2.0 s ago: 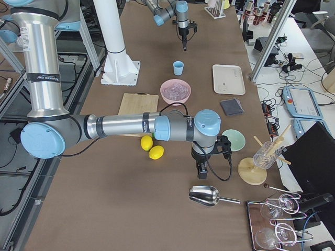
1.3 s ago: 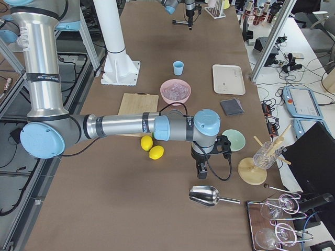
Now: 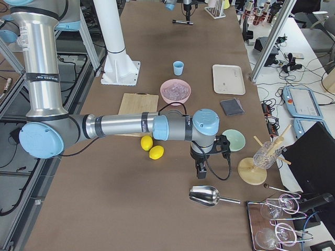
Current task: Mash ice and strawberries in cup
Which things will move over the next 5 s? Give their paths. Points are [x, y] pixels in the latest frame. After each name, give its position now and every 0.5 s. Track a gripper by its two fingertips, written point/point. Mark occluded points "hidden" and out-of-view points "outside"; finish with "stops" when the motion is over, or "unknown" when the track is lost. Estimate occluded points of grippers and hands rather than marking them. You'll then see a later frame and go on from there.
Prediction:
steel muddler with black tip: [183, 22] [183, 22] [183, 23] [183, 23] [183, 23] [183, 23] [185, 23] [191, 22] [197, 22] [201, 22] [200, 24]
robot's left gripper: [187, 22]/[186, 26] [187, 24]/[186, 25] [187, 24]/[186, 25] [187, 23]/[186, 26] [186, 22]/[185, 26] [185, 24]/[184, 27] [185, 26]/[185, 27] [187, 26]/[186, 27] [196, 25]/[195, 26] [208, 22]/[206, 22] [213, 13]/[212, 13]
robot's right gripper: [196, 157]/[199, 176] [197, 156]/[200, 175] [197, 156]/[200, 175] [197, 155]/[201, 174] [198, 155]/[201, 174] [198, 155]/[201, 174] [196, 156]/[200, 175] [196, 156]/[200, 175] [197, 154]/[201, 173] [199, 152]/[203, 171] [199, 151]/[203, 170]

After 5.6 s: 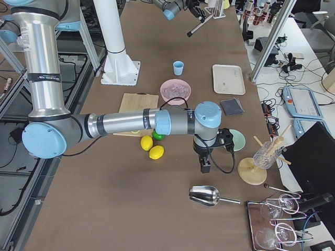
steel muddler with black tip: [200, 26] [198, 27] [197, 29] [194, 36] [191, 43] [187, 49] [183, 54] [183, 53] [184, 52] stops
robot's left gripper: [205, 24]/[203, 24] [201, 30]/[199, 29] [201, 27]/[198, 27] [198, 33]/[195, 33] [192, 43]/[189, 43] [189, 47]/[186, 48] [186, 52]/[183, 52] [188, 46]/[185, 46] stops

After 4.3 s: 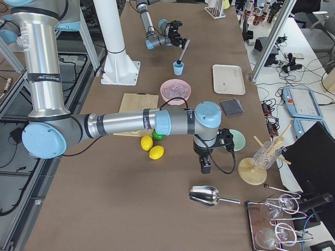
steel muddler with black tip: [184, 52] [183, 49] [183, 52] [184, 53] [188, 43] [197, 31] [195, 23] [189, 20] [185, 18] [185, 20] [185, 22]
robot's left gripper: [186, 49]/[183, 49] [186, 46]/[183, 46] [186, 50]/[184, 51] [186, 50]/[183, 51] [192, 40]/[190, 41] [204, 30]/[202, 31] [198, 25]/[198, 26] [191, 21]/[191, 22] [187, 20]/[188, 22] stops

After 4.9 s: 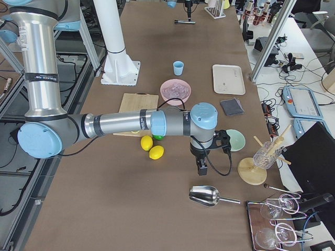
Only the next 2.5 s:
robot's left gripper: [188, 20]/[188, 23] [192, 9]/[191, 12] outside/[187, 1] outside/[185, 2] outside/[186, 1] outside

